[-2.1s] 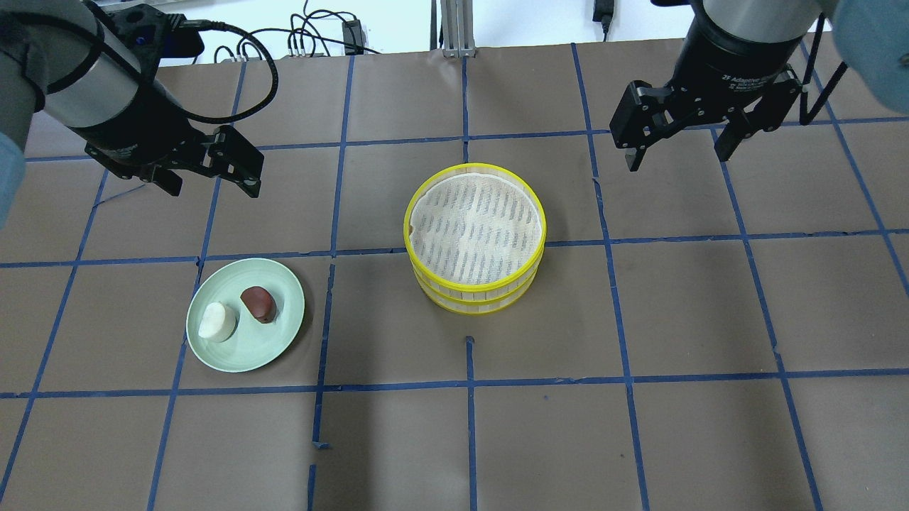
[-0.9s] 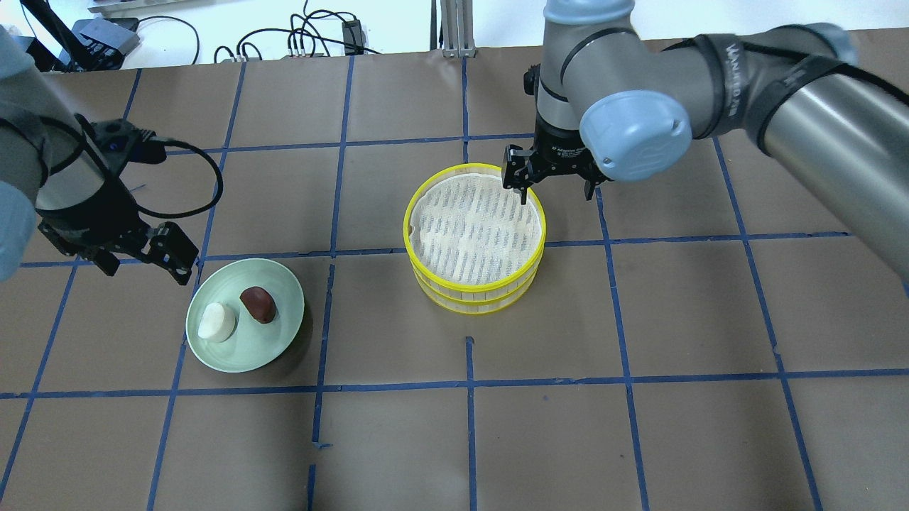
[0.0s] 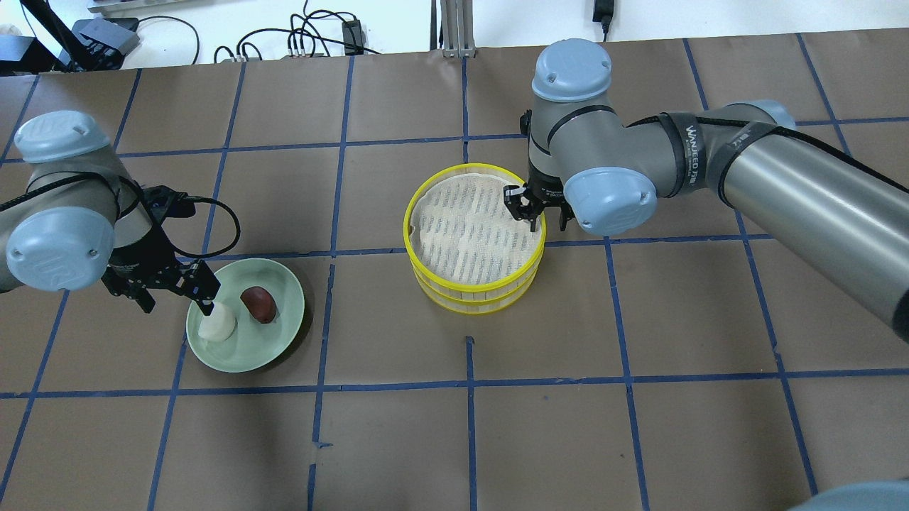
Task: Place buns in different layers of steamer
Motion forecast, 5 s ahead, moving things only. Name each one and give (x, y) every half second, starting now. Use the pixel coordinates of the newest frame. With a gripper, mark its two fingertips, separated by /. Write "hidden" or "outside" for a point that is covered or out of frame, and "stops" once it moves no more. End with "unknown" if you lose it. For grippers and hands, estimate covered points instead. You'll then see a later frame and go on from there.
yellow-rimmed steamer tier with cloth liner: (474, 231) (494, 205) (594, 165) (694, 129) (714, 134) (723, 146) (719, 151) (699, 156) (618, 153) (527, 177) (485, 208)
white bun: (216, 322) (216, 322) (218, 308) (227, 281) (301, 214) (405, 215) (457, 221) (474, 200) (474, 200) (474, 200) hidden
robot's left gripper: (158, 311)/(211, 313) (177, 317)/(225, 319) (195, 331)/(223, 333) (213, 287)/(217, 287) (295, 211)/(299, 211) (418, 216)/(421, 216) (447, 227)/(468, 222) (355, 220)/(405, 218) (231, 270)/(285, 269) (225, 303)/(275, 301) (237, 300)/(267, 298)
robot's right gripper: (534, 225)/(562, 224) (557, 211)/(562, 211) (694, 151)/(700, 151) (788, 118)/(795, 118) (807, 128)/(815, 128) (817, 137)/(825, 136) (814, 141)/(822, 141) (788, 149)/(795, 149) (656, 151)/(662, 151) (566, 197)/(571, 197) (552, 208)/(558, 209)

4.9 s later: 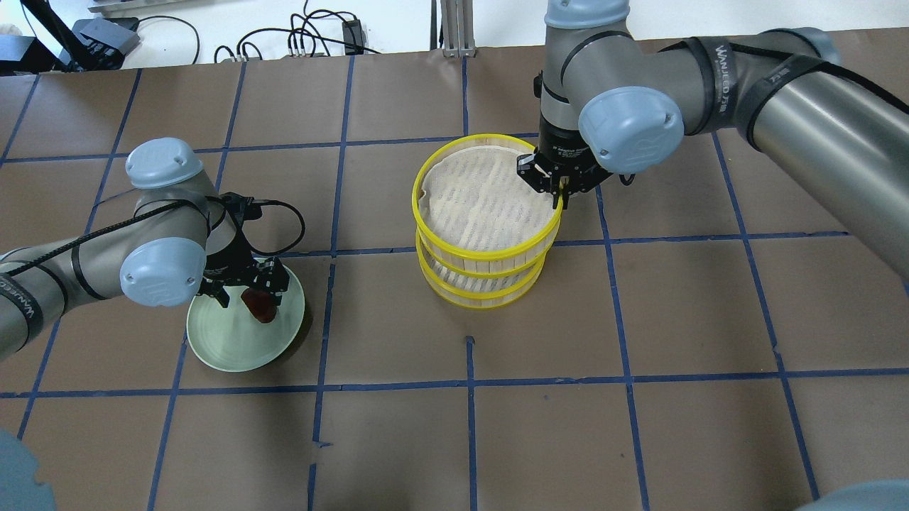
yellow-rimmed steamer tier with cloth liner: (486, 206) (483, 214) (480, 218) (477, 221) (479, 226) stops
brown bun: (259, 304) (255, 277) (269, 224) (290, 195) (362, 176) (377, 178) (392, 181) (422, 196) (445, 205) (457, 206) (464, 207)
robot's left gripper: (229, 302)/(273, 300) (249, 271)/(260, 271) (265, 205)/(274, 204) (310, 180)/(320, 178) (354, 171)/(361, 169) (377, 172)/(384, 169) (398, 180)/(405, 177) (441, 199)/(456, 193) (421, 205)/(475, 182) (408, 191)/(463, 172) (294, 174)/(358, 163)
robot's right gripper: (554, 207)/(559, 208) (551, 213)/(556, 213) (546, 218)/(551, 218) (544, 222)/(549, 222) (546, 226)/(551, 226) (547, 231)/(552, 231) (528, 219)/(574, 221) (580, 158)/(643, 159) (627, 109)/(706, 110) (627, 135)/(704, 131) (620, 138)/(697, 133)

